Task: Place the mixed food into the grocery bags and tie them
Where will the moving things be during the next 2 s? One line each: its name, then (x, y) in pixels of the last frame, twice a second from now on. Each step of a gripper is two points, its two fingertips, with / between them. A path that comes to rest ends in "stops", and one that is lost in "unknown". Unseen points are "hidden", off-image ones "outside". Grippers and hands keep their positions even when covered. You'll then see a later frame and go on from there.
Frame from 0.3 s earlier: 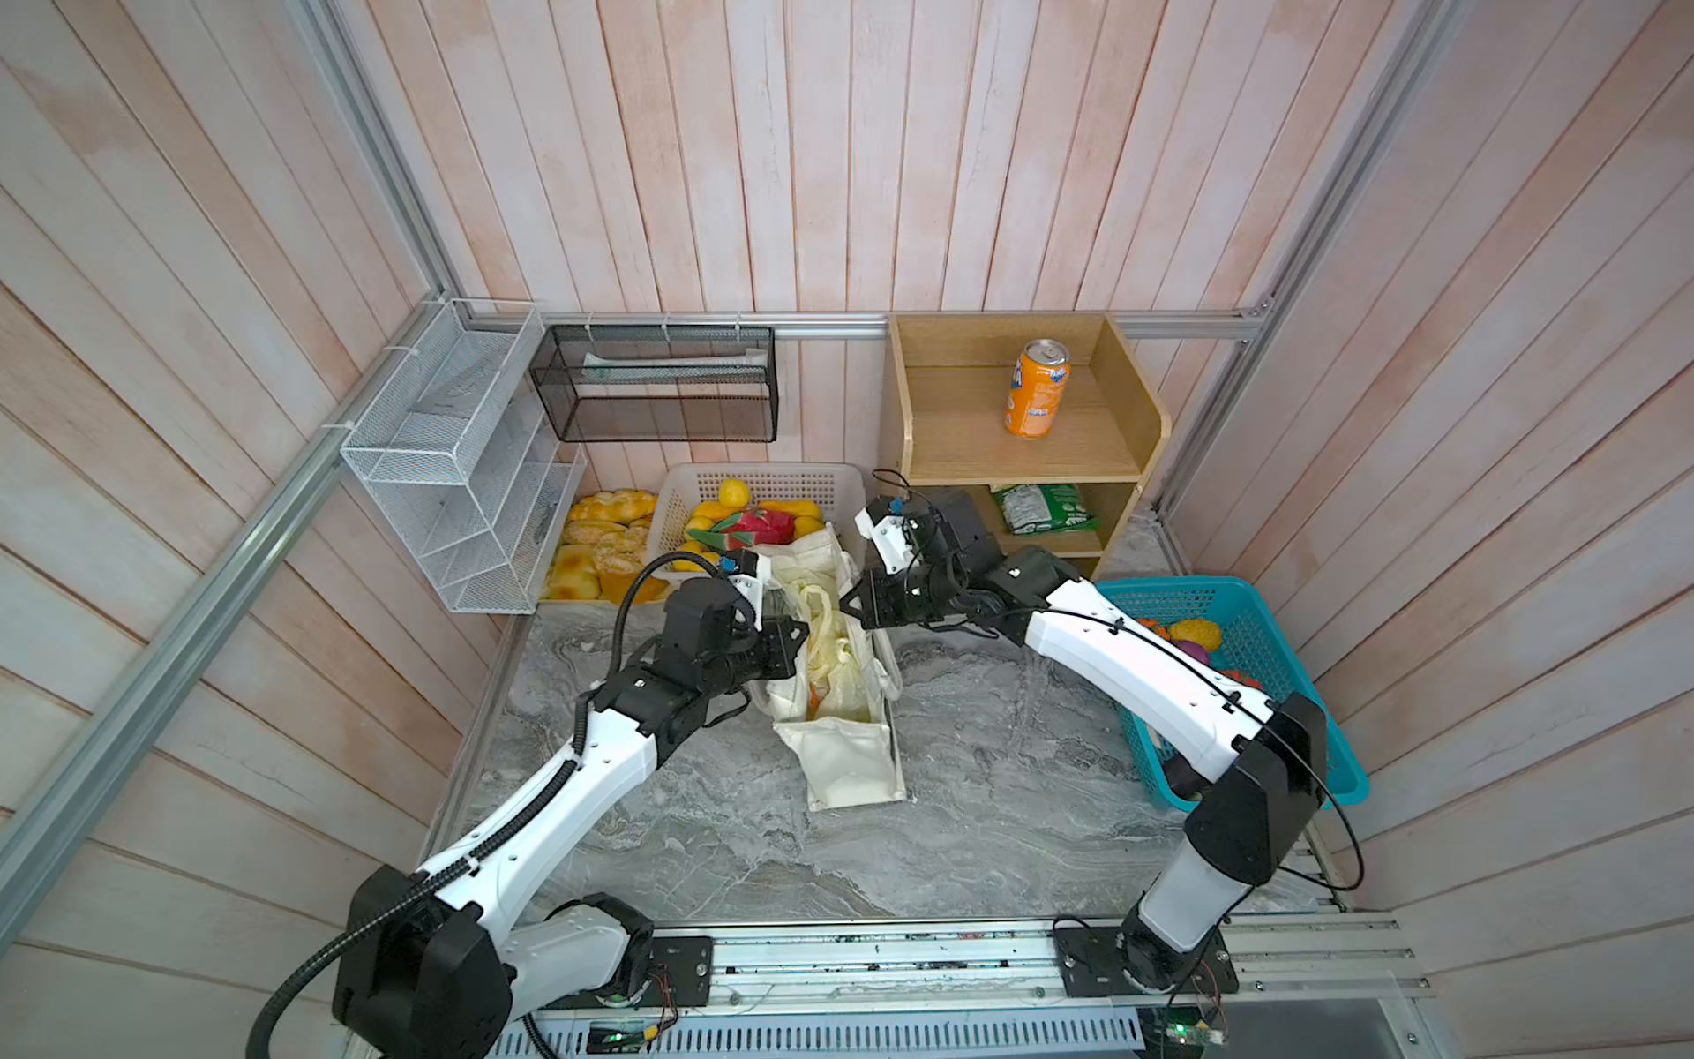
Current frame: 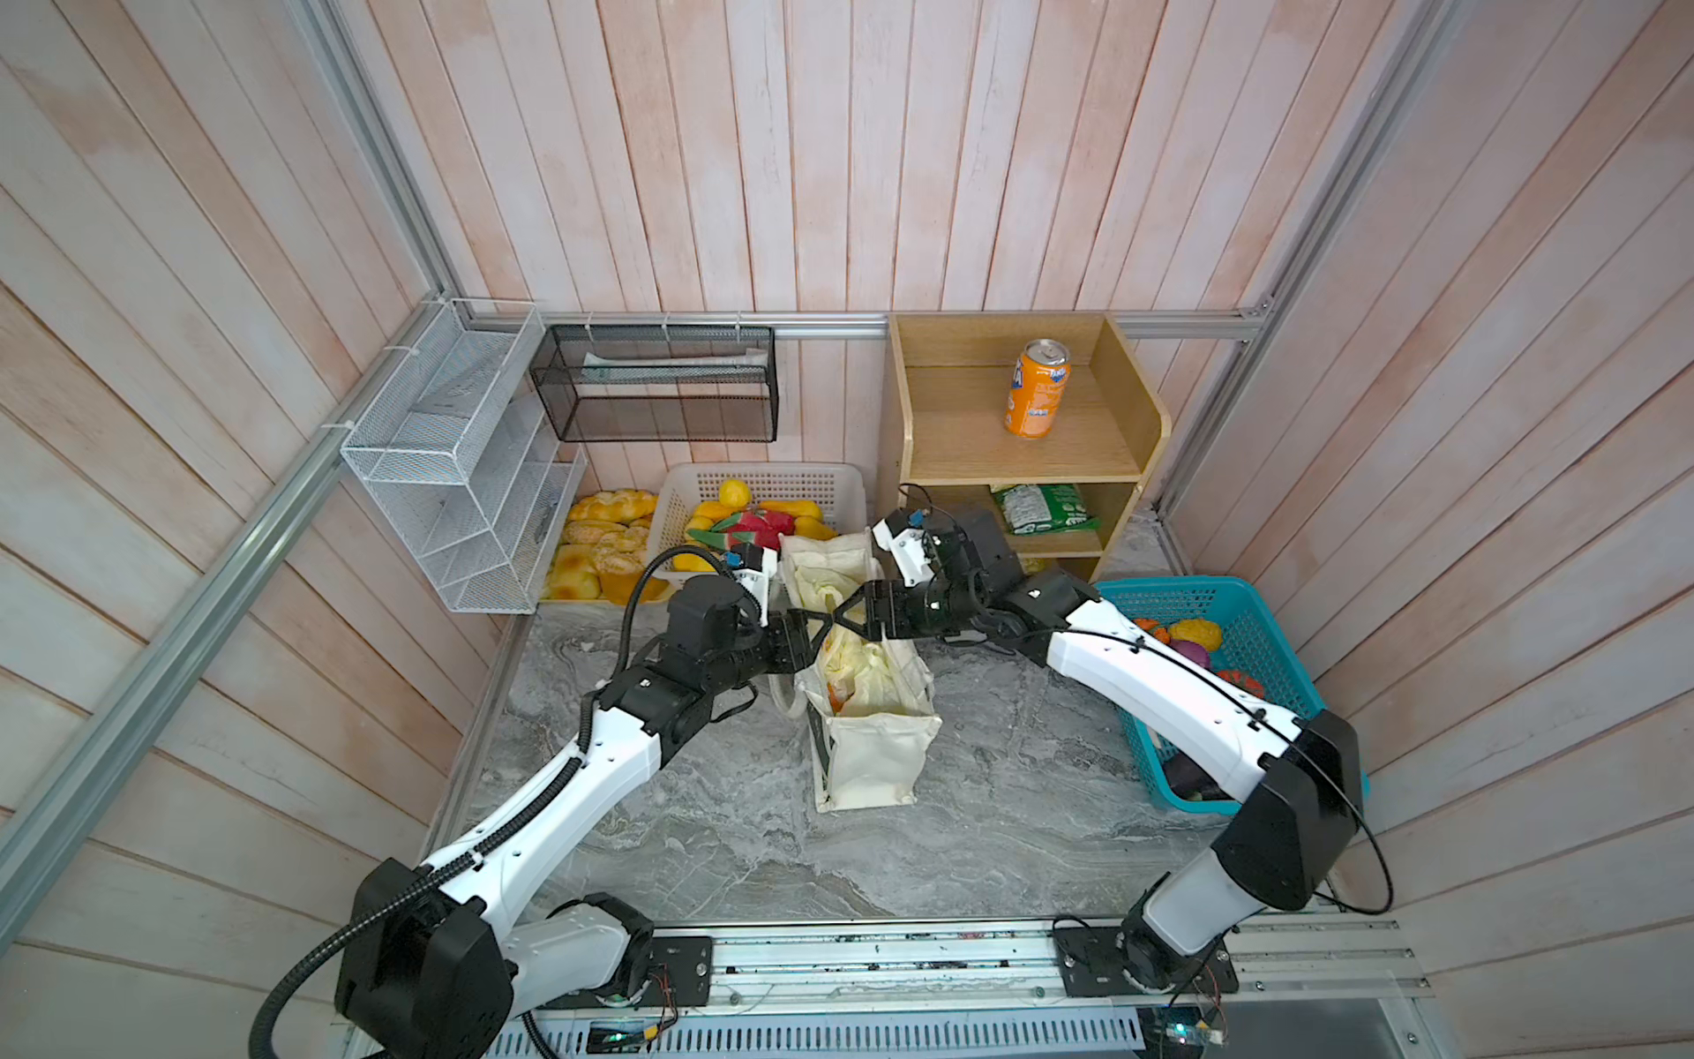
robot's left gripper: (800, 622)/(829, 620) (695, 579)/(757, 571) (616, 637)/(685, 625) (602, 668)/(669, 655) (625, 652)/(687, 648)
robot's right gripper: (835, 616)/(870, 614) (945, 568)/(993, 567) (1074, 603)/(1142, 620) (1098, 635)/(1165, 653) (1095, 626)/(1161, 636)

